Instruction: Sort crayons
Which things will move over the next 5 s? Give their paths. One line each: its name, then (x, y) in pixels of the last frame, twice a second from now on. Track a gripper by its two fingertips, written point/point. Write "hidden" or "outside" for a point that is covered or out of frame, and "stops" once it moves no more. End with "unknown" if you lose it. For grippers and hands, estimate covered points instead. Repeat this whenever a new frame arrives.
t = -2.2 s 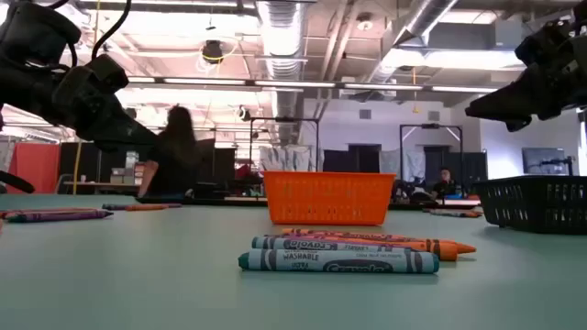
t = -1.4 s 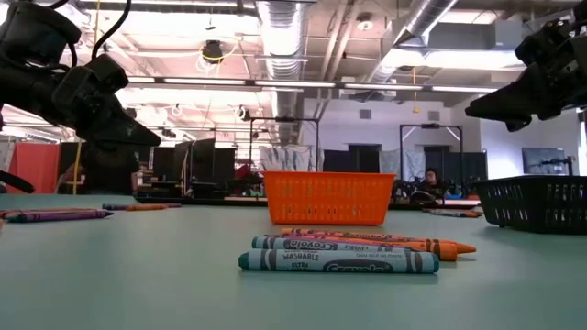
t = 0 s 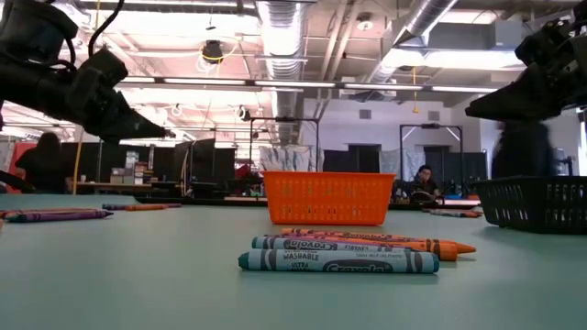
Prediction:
robot's right gripper: (470, 109)/(466, 114) (468, 106)/(464, 110) (469, 21)/(466, 26) (430, 13)/(422, 24) (415, 103)/(405, 112) (291, 170)/(293, 172) (287, 194)/(289, 197) (295, 199)/(301, 202) (294, 193)/(303, 195) (309, 248)/(315, 238) (299, 245)/(306, 238)

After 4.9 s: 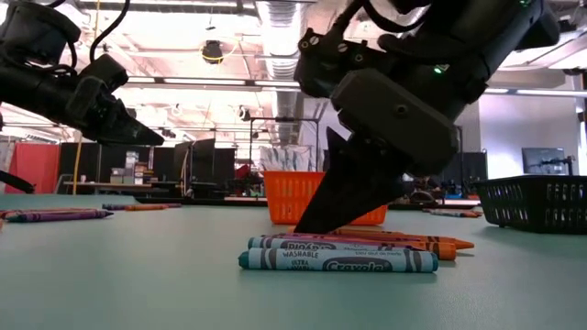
orange crayon: (345, 233) (342, 233) (327, 150) (316, 119) (314, 158) hidden hidden hidden hidden hidden hidden
robot's right gripper: (305, 250)/(311, 241) (298, 242)/(302, 237) (272, 178)/(272, 178) (270, 85)/(270, 85) (282, 156)/(282, 156) (306, 158)/(307, 156) (511, 74)/(501, 91) outside outside outside outside

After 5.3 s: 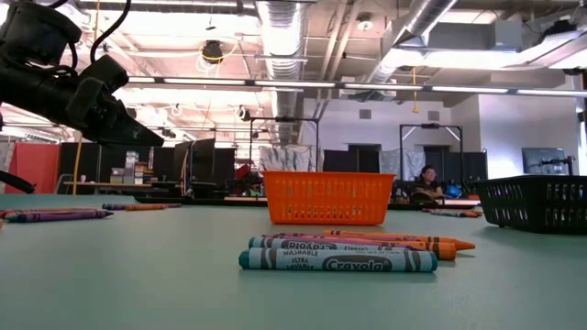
robot's right gripper: outside outside outside outside (357, 125)/(357, 125) (323, 151)/(323, 151) (331, 156)/(331, 155) (331, 157)/(330, 154) (286, 131)/(286, 129) outside outside

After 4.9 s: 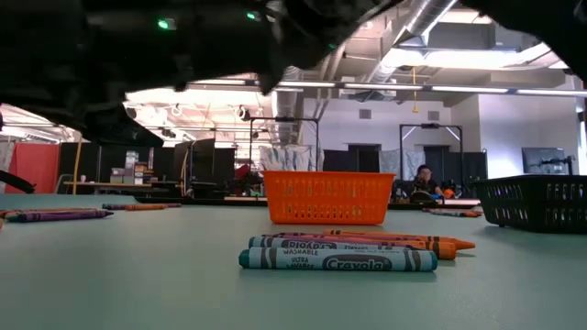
purple crayon: hidden hidden hidden hidden hidden hidden hidden hidden hidden (161, 87) (316, 110)
robot's right gripper: outside outside outside outside outside outside outside outside (24, 143)/(25, 143) (214, 69)/(214, 69) (342, 31)/(342, 31)

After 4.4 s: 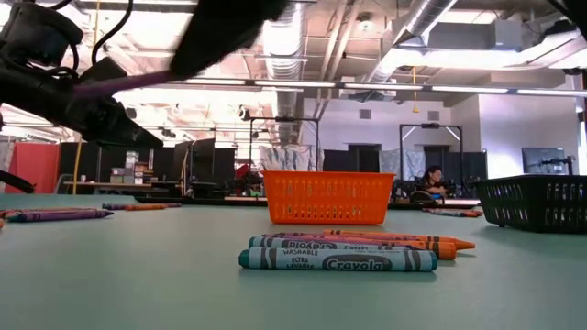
purple crayon: (130, 82) (285, 106) (439, 129) (521, 158) (524, 159) hidden hidden hidden hidden hidden hidden
robot's right gripper: (175, 70)/(175, 70) (325, 45)/(325, 45) (474, 85)/(474, 85) (554, 141)/(554, 141) (556, 143)/(556, 143) (555, 143)/(553, 144) (436, 71)/(438, 86) outside/(249, 8) (14, 25)/(44, 51) outside outside

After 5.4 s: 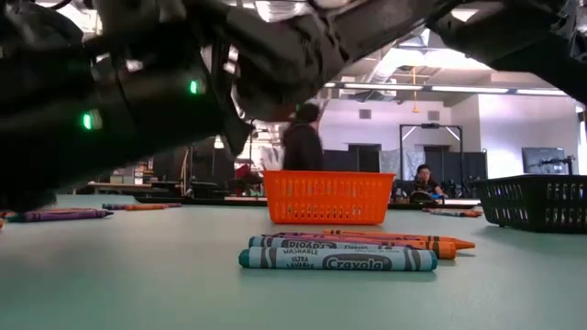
orange crayon: hidden hidden hidden hidden (50, 96) (259, 93) (316, 135) hidden hidden hidden hidden
robot's right gripper: outside outside outside outside (59, 84)/(59, 84) (309, 81)/(309, 81) (347, 135)/(347, 135) (346, 133)/(346, 135) (349, 136)/(346, 136) (371, 142)/(372, 141) (432, 189)/(436, 189)

